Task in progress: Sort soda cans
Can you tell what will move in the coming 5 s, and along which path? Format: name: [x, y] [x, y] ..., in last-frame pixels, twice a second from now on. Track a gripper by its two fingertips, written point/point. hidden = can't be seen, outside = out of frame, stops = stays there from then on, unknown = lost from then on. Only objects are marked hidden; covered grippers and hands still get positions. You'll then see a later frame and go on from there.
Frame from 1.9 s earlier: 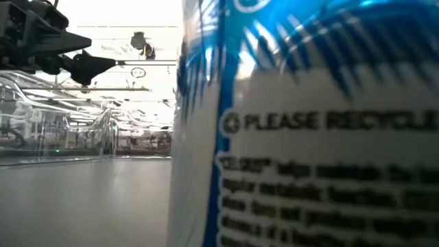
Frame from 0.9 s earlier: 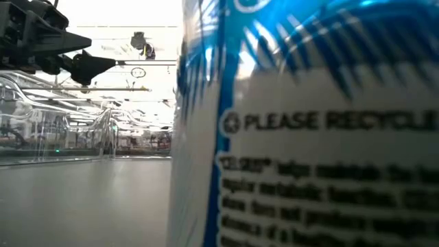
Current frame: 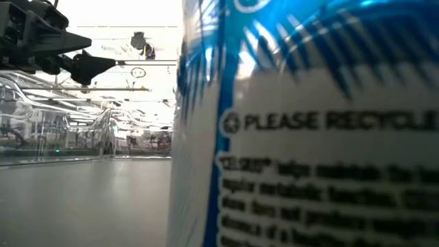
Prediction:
robot's right gripper: [360, 53]/[336, 71] [360, 53]/[336, 71] [349, 46]/[334, 64] [316, 35]/[318, 56] [283, 47]/[301, 72] [275, 82]/[298, 100] [285, 84]/[307, 99] [333, 77]/[358, 91] [365, 96]/[401, 102] [369, 118]/[390, 119] [380, 135]/[381, 135]

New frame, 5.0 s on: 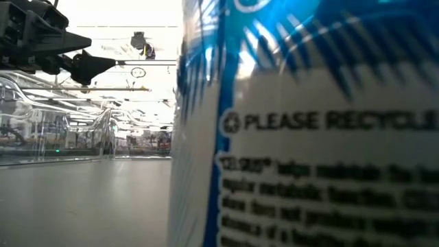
robot's left gripper: [113, 62]/[87, 43] [113, 62]/[87, 43] [113, 62]/[87, 43] [113, 62]/[87, 43] [113, 62]/[87, 43] [113, 62]/[87, 42] [113, 61]/[87, 42] [112, 68]/[89, 35] [115, 73]/[102, 36] [117, 59]/[112, 25] [127, 72]/[135, 55]
robot's right gripper: [380, 135]/[381, 135] [366, 129]/[366, 129] [364, 126]/[364, 126] [364, 126]/[367, 126] [359, 114]/[364, 115] [369, 96]/[374, 98] [365, 90]/[371, 93] [363, 90]/[369, 92] [361, 94]/[366, 96] stops

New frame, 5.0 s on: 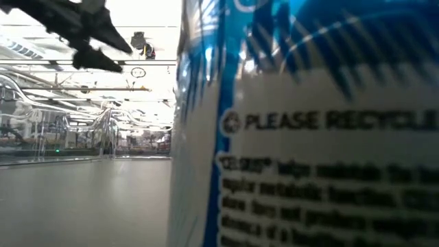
clear plastic bin: [163, 134] [163, 134] [163, 134] [169, 133] [174, 132] [180, 132] [181, 131] [180, 129] [181, 126] [194, 120] [199, 121]
robot's left gripper: [127, 72]/[135, 55] [158, 96]/[166, 92] [159, 125]/[169, 123] [160, 132]/[165, 132] [173, 129]/[173, 129] [204, 120]/[204, 120] [216, 123]/[216, 123] [221, 121]/[221, 121] [229, 115]/[229, 115] [257, 109]/[257, 109] [253, 115]/[254, 114]
robot's right gripper: [361, 96]/[365, 98] [359, 95]/[363, 97] [359, 95]/[363, 97] [359, 95]/[363, 97] [352, 92]/[356, 94] stops

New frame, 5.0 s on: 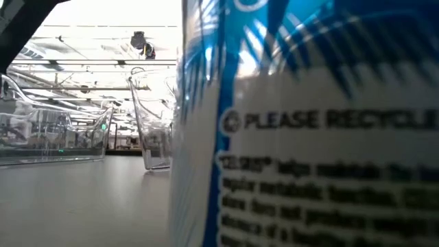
clear plastic bin: [199, 121] [205, 123] stops
robot's left gripper: [253, 115]/[254, 114] [261, 111]/[262, 111] [258, 114]/[266, 110] [262, 108]/[272, 103] [205, 74]/[216, 73] [142, 53]/[150, 52] [99, 65]/[108, 62] [80, 87]/[89, 86] [82, 87]/[94, 85] [76, 91]/[98, 88] [71, 122]/[93, 119]
robot's right gripper: [355, 93]/[357, 95] [355, 93]/[357, 95] [355, 93]/[357, 95] [355, 93]/[357, 95] [355, 93]/[357, 95] [349, 91]/[352, 93] [341, 87]/[344, 90] stops

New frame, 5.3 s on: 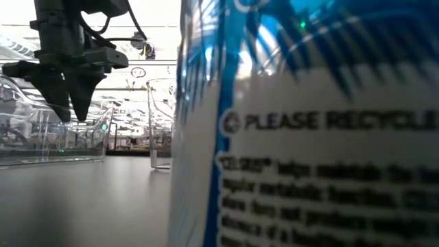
clear plastic bin: [52, 128] [58, 124] [82, 124] [107, 124] [125, 124] [118, 123] [114, 123] stops
clear plastic bin: [207, 125] [207, 125] [209, 125] [211, 125] [213, 125] [217, 125] stops
robot's left gripper: [70, 124]/[83, 122] [98, 122]/[98, 122] [144, 127]/[144, 127] [188, 130]/[188, 130] [197, 126]/[197, 126] [193, 126]/[195, 125] [193, 126]/[198, 125] [187, 127]/[198, 125] [189, 99]/[200, 96] [184, 51]/[192, 45] [179, 37]/[182, 31]
robot's right gripper: [340, 87]/[344, 89] [340, 87]/[344, 89] [345, 89]/[348, 91] [352, 91]/[355, 94] [354, 89]/[357, 91] [355, 89]/[357, 91] [355, 89]/[357, 91] [354, 89]/[356, 91] [354, 89]/[356, 91] [353, 88]/[355, 90] [345, 84]/[347, 87]

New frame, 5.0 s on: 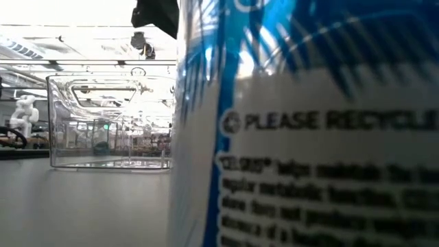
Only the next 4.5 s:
robot's left gripper: [179, 37]/[182, 31] [167, 44]/[165, 41] [190, 30]/[187, 24] [164, 37]/[161, 29] [120, 19]/[112, 10] [96, 20]/[86, 12] [96, 18]/[86, 9] [102, 3]/outside [102, 5]/outside [102, 6]/outside
robot's right gripper: [345, 84]/[347, 87] [340, 81]/[341, 83] [332, 74]/[332, 76] [343, 30]/[343, 30] outside outside outside outside outside outside

